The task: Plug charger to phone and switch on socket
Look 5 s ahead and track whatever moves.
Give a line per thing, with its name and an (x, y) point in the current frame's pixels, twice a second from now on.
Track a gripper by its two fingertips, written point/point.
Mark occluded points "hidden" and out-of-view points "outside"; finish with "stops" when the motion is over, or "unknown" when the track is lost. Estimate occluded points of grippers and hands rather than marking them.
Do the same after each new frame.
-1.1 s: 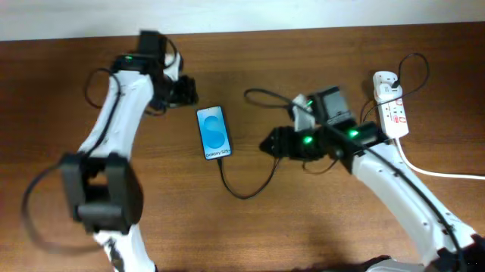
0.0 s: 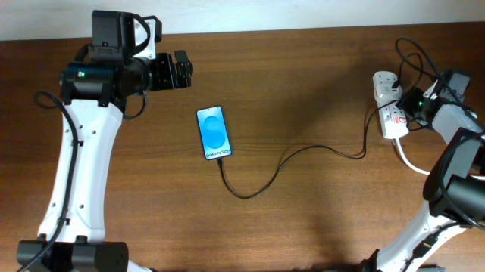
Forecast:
robot's left gripper: (152, 73)/(191, 68) (152, 73)/(191, 68) (152, 73)/(191, 68) (152, 73)/(191, 68) (152, 73)/(191, 68) (152, 73)/(191, 68) (152, 73)/(191, 68) (152, 73)/(190, 68) (152, 73)/(190, 68) (145, 82)/(185, 77) (137, 147)/(177, 150)
robot's right gripper: (401, 100)/(416, 112) (400, 102)/(415, 115) (399, 100)/(414, 111) (397, 102)/(412, 113) (432, 83)/(452, 99) (366, 146)/(404, 149) (370, 162)/(419, 155) (332, 163)/(373, 150) (325, 171)/(362, 158) stops

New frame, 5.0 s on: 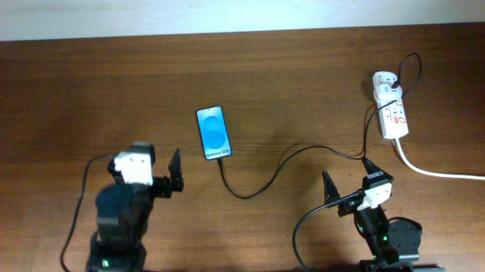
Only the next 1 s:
robot's left gripper: (137, 147)/(177, 150) (133, 164)/(176, 170) (134, 169)/(175, 174)

